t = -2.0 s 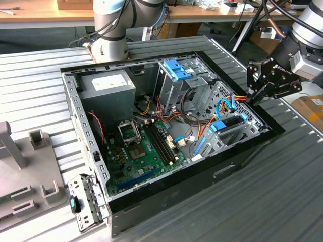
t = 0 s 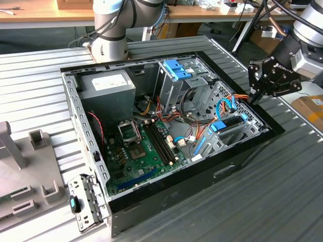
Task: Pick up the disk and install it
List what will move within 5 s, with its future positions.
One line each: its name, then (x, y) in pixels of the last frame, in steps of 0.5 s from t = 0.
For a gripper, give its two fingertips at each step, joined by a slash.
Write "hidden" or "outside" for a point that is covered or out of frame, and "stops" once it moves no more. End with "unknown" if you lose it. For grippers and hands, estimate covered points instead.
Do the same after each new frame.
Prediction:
gripper: (253, 98)/(255, 99) (254, 97)/(257, 98) (254, 96)/(257, 98) (254, 96)/(257, 97) (249, 98)/(251, 99) (242, 101)/(244, 102) stops

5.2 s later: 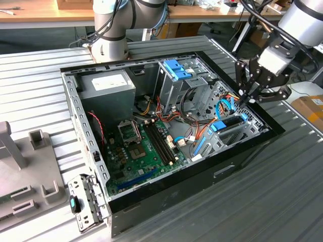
multicolored SATA power cable: (222, 102) (221, 103) (221, 103) (221, 104) (220, 106) (220, 106) (220, 106) (220, 107) stops
gripper: (242, 102)/(244, 104) (241, 103)/(243, 105) (239, 104)/(241, 106) (237, 105)/(239, 106) (237, 105)/(239, 107) (236, 109)/(238, 111) (237, 109)/(238, 111) (238, 111)/(240, 113) (237, 111)/(238, 113) stops

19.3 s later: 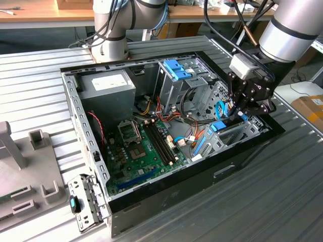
gripper: (234, 115)/(235, 117) (233, 116)/(235, 118) (233, 116)/(235, 118) (233, 116)/(235, 118) (233, 116)/(235, 118) (234, 112)/(238, 116) (239, 106)/(242, 110) (239, 104)/(243, 109) (237, 104)/(241, 108) (235, 106)/(239, 110) (234, 107)/(237, 111)

